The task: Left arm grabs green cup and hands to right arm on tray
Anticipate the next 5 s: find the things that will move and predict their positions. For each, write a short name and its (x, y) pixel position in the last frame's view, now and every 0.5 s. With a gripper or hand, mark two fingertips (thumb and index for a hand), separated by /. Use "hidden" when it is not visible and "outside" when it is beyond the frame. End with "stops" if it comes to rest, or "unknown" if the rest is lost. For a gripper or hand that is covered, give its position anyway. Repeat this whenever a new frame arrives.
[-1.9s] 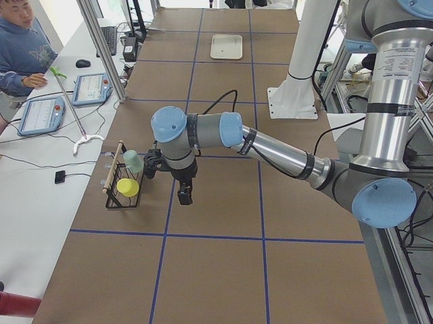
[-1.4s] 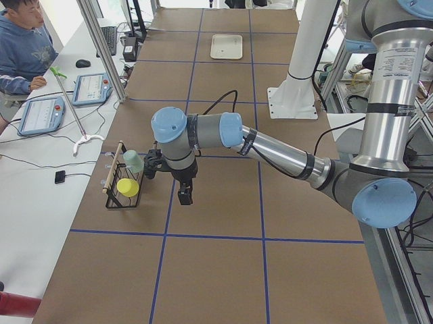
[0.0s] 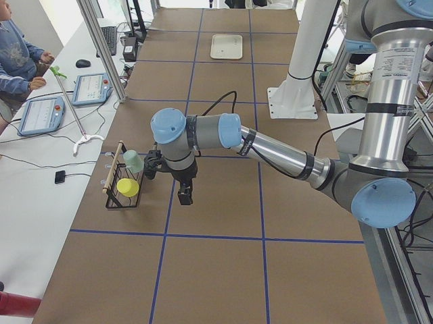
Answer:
human hand (nearer the camera) on the left: (42, 78)/(46, 83) (42, 78)/(46, 83) (42, 78)/(46, 83) (43, 76)/(47, 80) (48, 67)/(51, 70) (52, 59)/(56, 60) (54, 56)/(57, 57) (53, 57)/(56, 59) (52, 59)/(55, 61) (54, 56)/(56, 58) (57, 51)/(60, 53)
human hand (farther from the camera) on the right: (49, 57)/(53, 59) outside outside outside outside (56, 47)/(61, 47) stops
robot's left gripper: (190, 199)/(193, 175) (189, 196)/(193, 172) (185, 185)/(189, 163) (165, 169)/(172, 149) (151, 161)/(158, 143) (145, 163)/(152, 147) (139, 160)/(147, 145) (138, 161)/(146, 146) (136, 163)/(143, 148) (133, 165)/(140, 150) (132, 165)/(139, 152)

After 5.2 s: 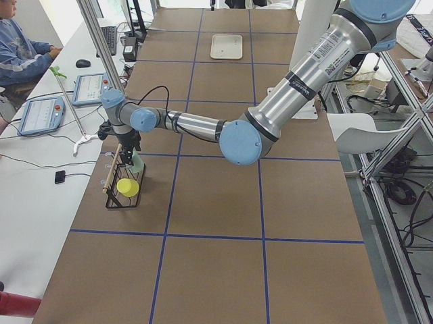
pale green cup: (133, 161) (133, 161) (133, 161) (133, 161) (133, 154) (133, 140) (133, 130) hidden hidden hidden (221, 9)
human hand (nearer the camera) on the left: (58, 49)/(62, 51) (54, 57)/(57, 59) (52, 61)/(54, 63) (53, 59)/(55, 61) (53, 58)/(56, 60) (52, 59)/(55, 61) (51, 60)/(54, 62) (49, 61)/(53, 64) stops
human hand (farther from the camera) on the right: (56, 48)/(62, 49) (58, 47)/(63, 47) (59, 46)/(64, 47) outside outside outside (54, 45)/(59, 45) (41, 35)/(43, 33) (27, 25)/(28, 22) (29, 31)/(30, 29) (42, 50)/(46, 51)
robot's left gripper: (132, 165)/(139, 151) (131, 163)/(137, 151) (128, 164)/(135, 152) (127, 162)/(133, 151) (119, 152)/(124, 142) (124, 136)/(128, 125) (144, 109)/(146, 98) (181, 76)/(178, 65) (200, 51)/(195, 39) (213, 36)/(208, 23) (222, 21)/(216, 8)
robot's right gripper: (213, 11)/(212, 7) (213, 11)/(212, 8) (213, 11)/(212, 8) (214, 12)/(212, 8) (214, 12)/(212, 8) (214, 13)/(213, 9) (210, 15)/(209, 12) (200, 24)/(200, 22) (200, 31)/(202, 33) (207, 22)/(209, 30) (216, 16)/(220, 30)

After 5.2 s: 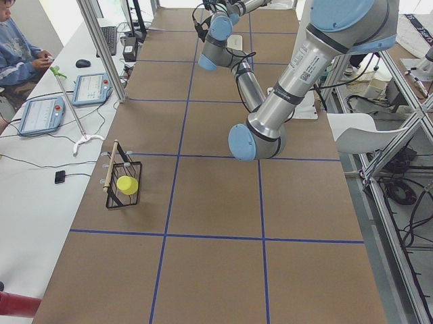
pale green cup: (221, 9) (223, 8) (225, 6) (226, 6) (226, 6) (226, 6) (225, 6) (222, 10) (218, 23) (220, 27) (222, 32)
human hand (nearer the camera) on the left: (47, 59)/(52, 62) (27, 41)/(30, 42) (6, 23)/(9, 21) (2, 20)/(4, 18) (1, 21)/(3, 18) (1, 22)/(2, 19) (1, 22)/(3, 19) (9, 28)/(11, 27) (41, 62)/(47, 65) stops
human hand (farther from the camera) on the right: (47, 56)/(52, 58) (47, 58)/(52, 59) (47, 60)/(53, 61) (47, 60)/(53, 61) (47, 60)/(53, 61) (47, 60)/(53, 61) (46, 60)/(52, 60) (42, 55)/(48, 55) (32, 37)/(35, 34) (31, 35)/(34, 32) (33, 38)/(36, 36)
robot's left gripper: (224, 18)/(217, 5) (226, 18)/(218, 6) (227, 18)/(220, 6) (229, 16)/(222, 5) (228, 18)/(221, 7) (228, 22)/(219, 7) (224, 24)/(214, 6) (208, 34)/(199, 14) (196, 49)/(191, 29) (187, 65)/(185, 45) (183, 77)/(181, 59)
robot's right gripper: (220, 15)/(224, 29) (224, 10)/(229, 27) (224, 8)/(228, 25) (224, 10)/(229, 26) (226, 12)/(229, 23) (228, 16)/(228, 17) (226, 16)/(227, 17) (222, 25)/(222, 26) (216, 29)/(216, 29) (217, 29)/(217, 30) (223, 31)/(223, 31)

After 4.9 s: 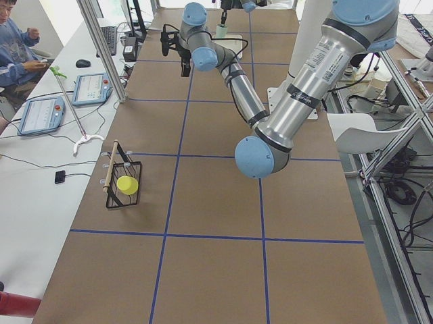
pale green cup: (221, 31) (223, 34) (225, 39) (227, 42) stops
human hand (farther from the camera) on the right: (30, 33)/(33, 30) (43, 55)/(48, 59) stops
robot's left gripper: (183, 76)/(182, 58) (182, 79)/(181, 61) (183, 79)/(182, 61) (183, 79)/(182, 61) (182, 82)/(181, 65) (184, 115)/(187, 98) (196, 164)/(203, 147) (222, 199)/(227, 178) (228, 206)/(232, 185) (228, 208)/(230, 185) (221, 219)/(224, 195)
robot's right gripper: (222, 31)/(222, 31) (224, 33)/(224, 33) (226, 37)/(226, 37) (227, 40)/(227, 39) (226, 37)/(226, 34) (222, 25)/(222, 22) (220, 14)/(221, 11) (218, 5)/(217, 1) (213, 6)/(212, 1) stops

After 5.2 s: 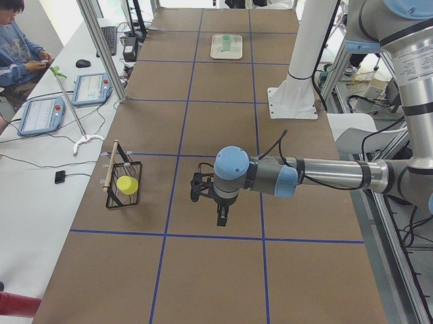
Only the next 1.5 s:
robot's left gripper: (220, 221)/(223, 197) (219, 221)/(221, 197) (219, 216)/(221, 193) (218, 210)/(220, 186)

